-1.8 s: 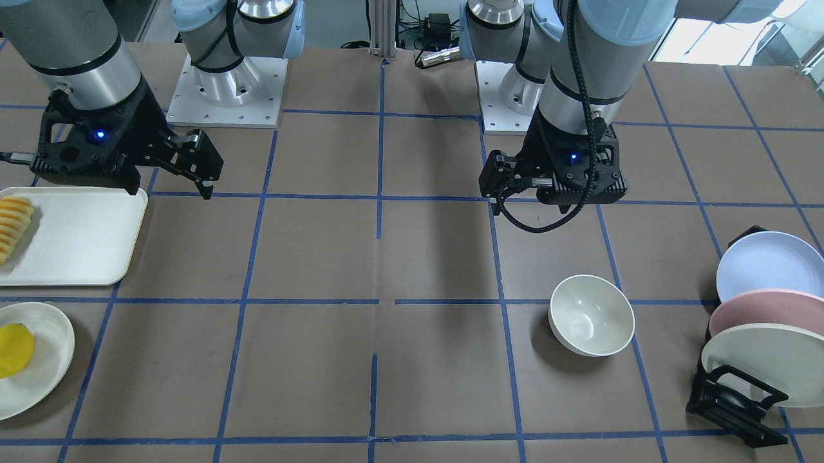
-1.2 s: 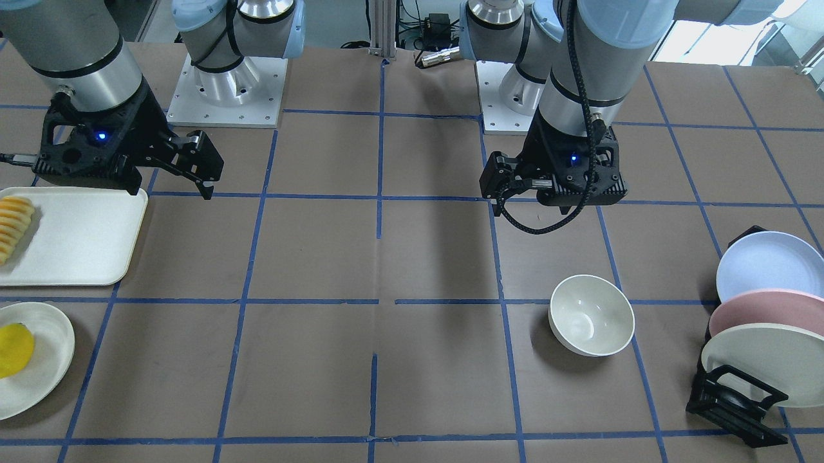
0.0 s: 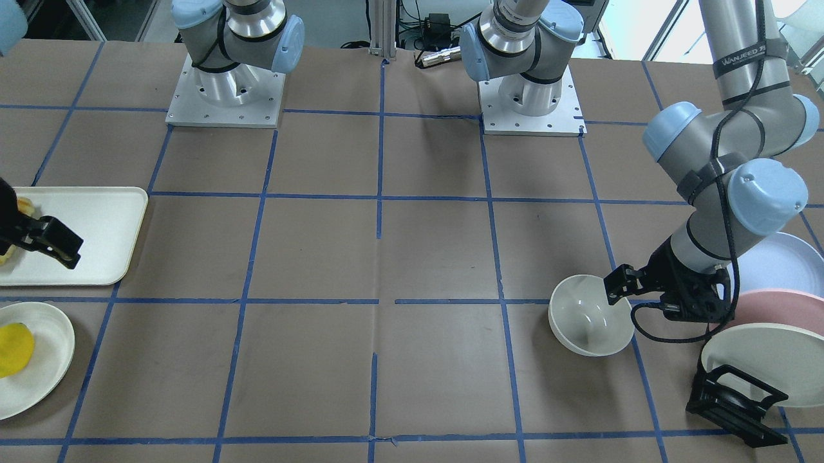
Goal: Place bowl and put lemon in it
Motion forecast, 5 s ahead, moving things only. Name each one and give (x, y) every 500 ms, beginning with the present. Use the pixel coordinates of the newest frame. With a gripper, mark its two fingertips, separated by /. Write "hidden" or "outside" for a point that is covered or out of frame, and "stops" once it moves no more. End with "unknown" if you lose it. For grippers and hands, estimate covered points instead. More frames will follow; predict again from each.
white bowl: (591, 315) (583, 316) (575, 318) (567, 319) (495, 307) (421, 295) (380, 287) stops
yellow lemon: (12, 350) (12, 350) (12, 350) (12, 350) (8, 349) (4, 349) (2, 339) (29, 321) (110, 308) (215, 298) (319, 287)
robot's left gripper: (660, 302)/(611, 299) (640, 306)/(600, 303) (615, 313)/(614, 313) (603, 320)/(603, 320) (496, 313)/(496, 313) (431, 294)/(431, 294) (418, 285)/(418, 285) (443, 293)/(410, 293) (512, 277)/(460, 275) (578, 210)/(518, 213) (592, 194)/(531, 199)
robot's right gripper: (77, 266)/(15, 254) (28, 314)/outside (26, 331)/outside (32, 346)/outside (40, 348)/outside (34, 348)/outside (19, 336)/outside (45, 317)/(5, 314) (150, 299)/(109, 295) (286, 275)/(247, 272) (372, 272)/(336, 268)

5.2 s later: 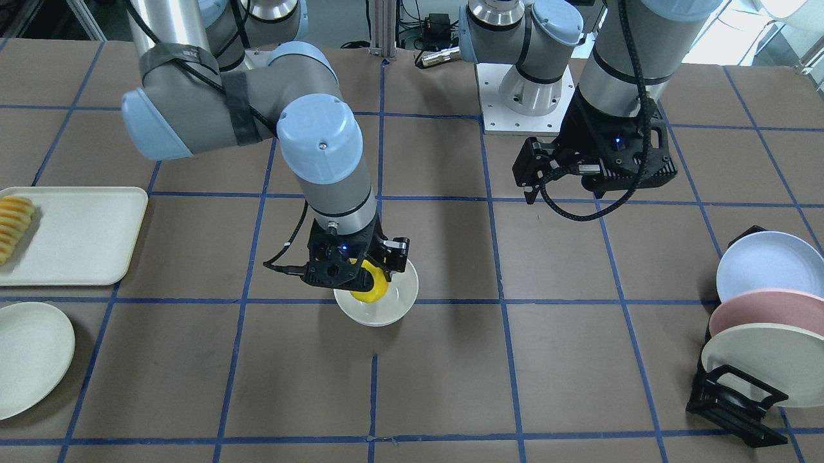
yellow lemon: (369, 282) (373, 284) (375, 288) (376, 294) stops
robot's right gripper: (395, 277)/(360, 273) (396, 278)/(363, 274) (395, 284)/(363, 279) (396, 292)/(365, 288) (396, 294)/(365, 290) (396, 295)/(361, 290) (396, 293)/(351, 286) (359, 283)/(309, 273) (262, 271)/(208, 260) (203, 234)/(148, 217) (208, 192)/(149, 179)

